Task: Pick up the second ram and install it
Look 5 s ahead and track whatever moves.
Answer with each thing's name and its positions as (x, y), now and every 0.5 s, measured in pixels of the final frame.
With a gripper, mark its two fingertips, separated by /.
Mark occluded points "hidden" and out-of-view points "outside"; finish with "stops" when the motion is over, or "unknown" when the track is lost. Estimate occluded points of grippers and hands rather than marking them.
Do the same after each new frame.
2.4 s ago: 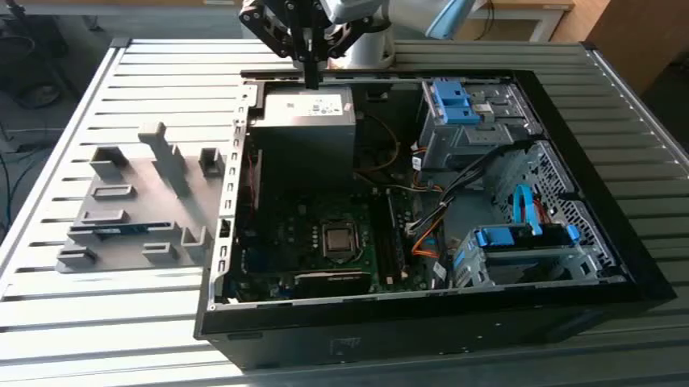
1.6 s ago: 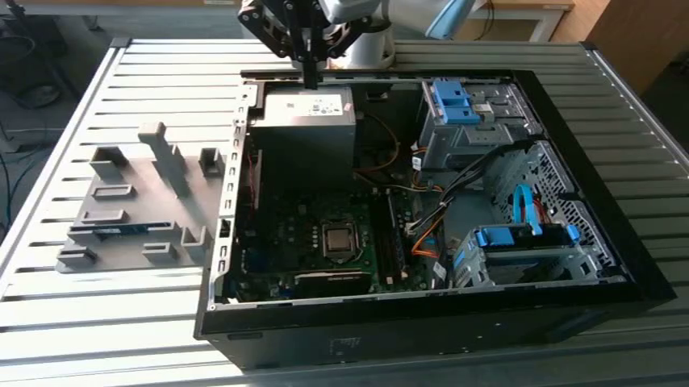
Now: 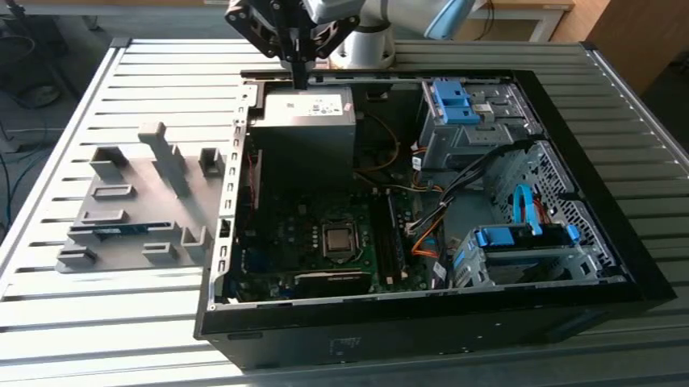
gripper: (302, 86)/(301, 86) (300, 86)/(299, 86) (297, 86)/(296, 86) (293, 86)/(293, 86) (290, 86)/(289, 86) (286, 86)/(286, 86) (283, 87)/(282, 87) (280, 87)/(280, 87) (277, 87)/(276, 87) (274, 87)/(273, 87) (271, 87)/(270, 87)

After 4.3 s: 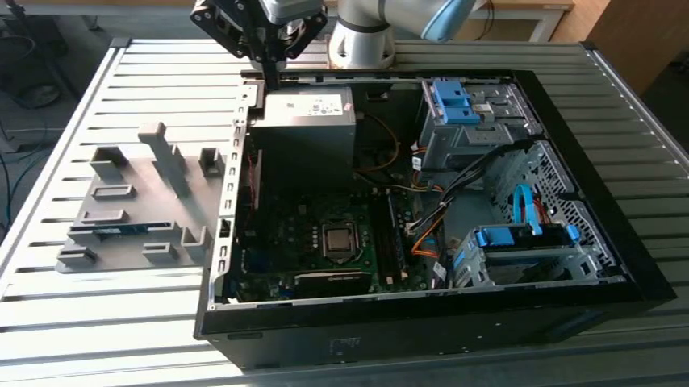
gripper: (275, 87)/(275, 87) (272, 87)/(272, 87) (268, 87)/(268, 87) (264, 87)/(263, 87) (260, 87)/(259, 87) (256, 87)/(256, 87) (253, 87)/(253, 87) (251, 87)/(250, 87) (248, 87)/(248, 87) (245, 87)/(245, 87) (242, 87)/(242, 87)

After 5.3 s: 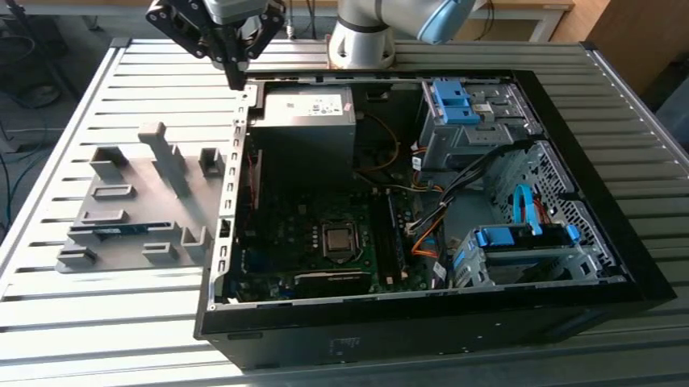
gripper: (240, 87)/(240, 87) (238, 87)/(237, 87) (235, 87)/(234, 87) (231, 87)/(231, 87) (228, 87)/(227, 87) (224, 87)/(223, 87) (220, 87)/(220, 87) (218, 87)/(217, 87) (214, 87)/(214, 87) (210, 87)/(210, 87) (206, 87)/(206, 87)

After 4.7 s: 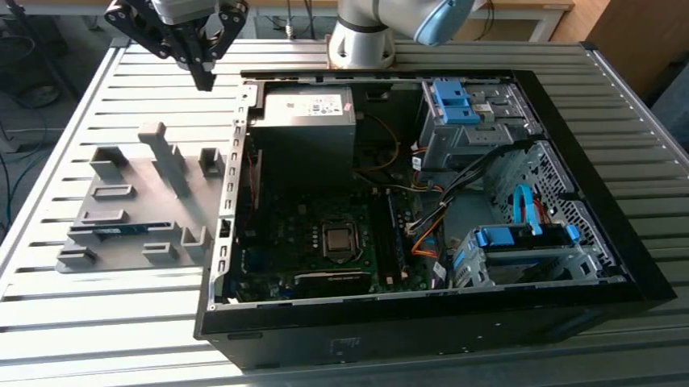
gripper: (209, 87)/(208, 87) (205, 87)/(204, 87) (201, 87)/(201, 87) (198, 87)/(197, 87) (194, 88)/(194, 88) (191, 88)/(191, 88) (187, 88)/(187, 88) (184, 88)/(183, 88) (180, 88)/(180, 88) (177, 88)/(177, 88) (174, 88)/(174, 88)

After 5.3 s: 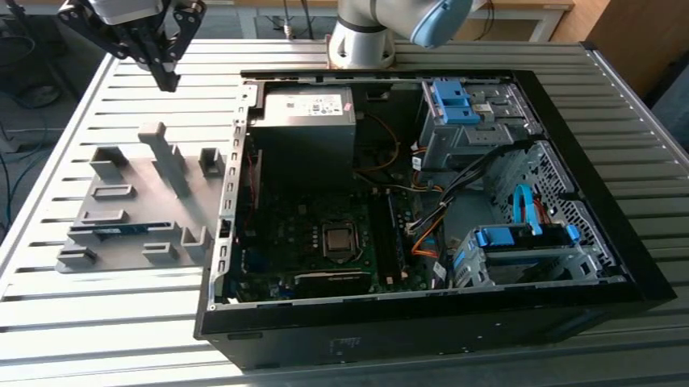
gripper: (173, 88)/(172, 88) (170, 88)/(169, 88) (167, 88)/(166, 88) (164, 88)/(164, 88) (161, 88)/(161, 88) (159, 88)/(158, 88) (156, 88)/(156, 88) (153, 88)/(153, 88) (150, 88)/(149, 88) (146, 88)/(146, 88) (143, 88)/(142, 88)

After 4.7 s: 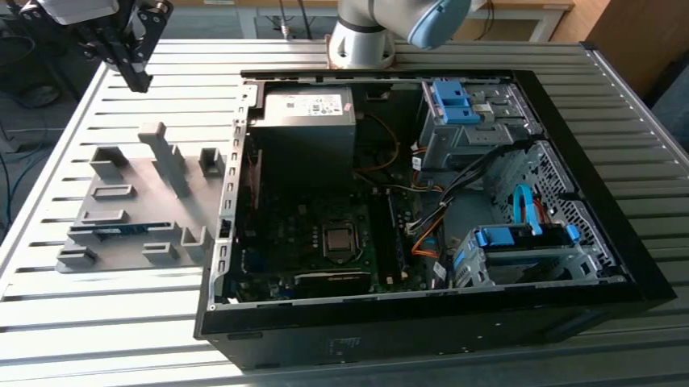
gripper: (145, 88)/(144, 88) (142, 88)/(141, 88) (139, 88)/(138, 88) (136, 88)/(135, 88) (133, 88)/(132, 88) (130, 88)/(129, 88) (126, 88)/(126, 88) (123, 88)/(123, 88) (120, 89)/(119, 89) (117, 89)/(116, 89) (113, 89)/(113, 89)

